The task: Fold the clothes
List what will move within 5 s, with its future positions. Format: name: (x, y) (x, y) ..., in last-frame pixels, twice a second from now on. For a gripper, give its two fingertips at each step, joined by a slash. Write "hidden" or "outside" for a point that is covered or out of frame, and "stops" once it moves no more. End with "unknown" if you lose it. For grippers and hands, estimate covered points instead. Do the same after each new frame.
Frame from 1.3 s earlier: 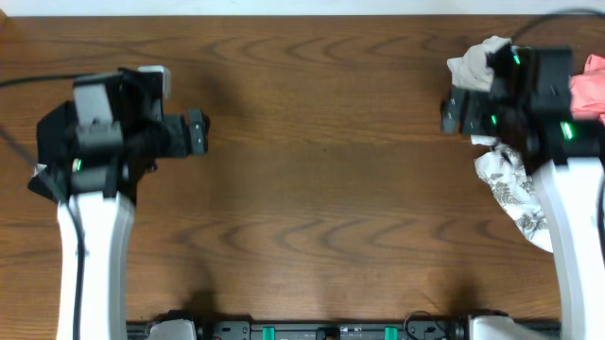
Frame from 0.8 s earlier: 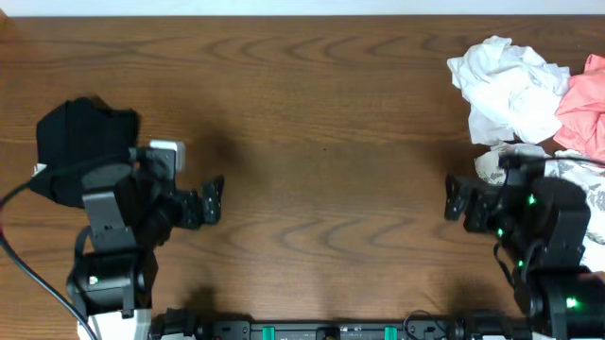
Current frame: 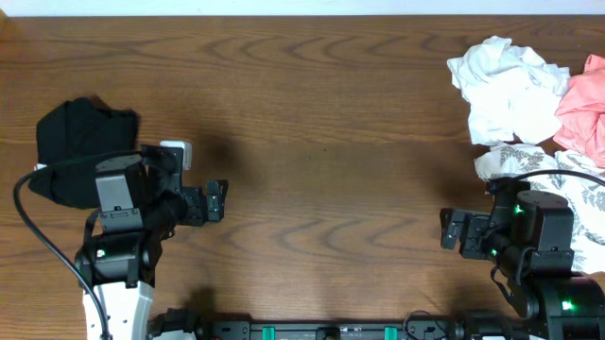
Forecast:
robot's left gripper: (178, 182)/(225, 185) (180, 183)/(226, 185) (180, 183)/(226, 185) (180, 183)/(226, 185) (180, 183)/(226, 185) (180, 183)/(226, 185) (166, 181)/(215, 184) (150, 173)/(206, 180) (157, 172)/(212, 179) (159, 180)/(213, 185) (166, 190)/(216, 192)
robot's right gripper: (443, 211)/(495, 216) (455, 217)/(511, 219) (457, 183)/(516, 181) (445, 189)/(500, 187) stops

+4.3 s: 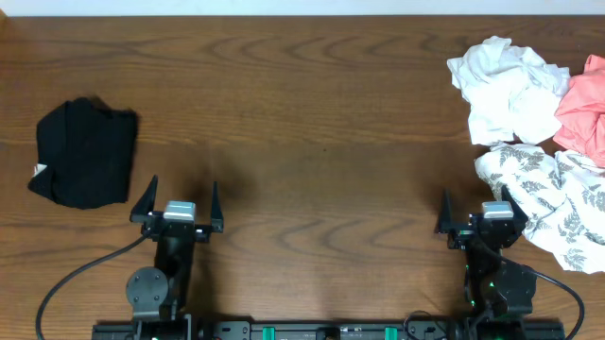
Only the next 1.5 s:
robot's left gripper: (158, 177)/(212, 182) (166, 188)/(217, 193) stops

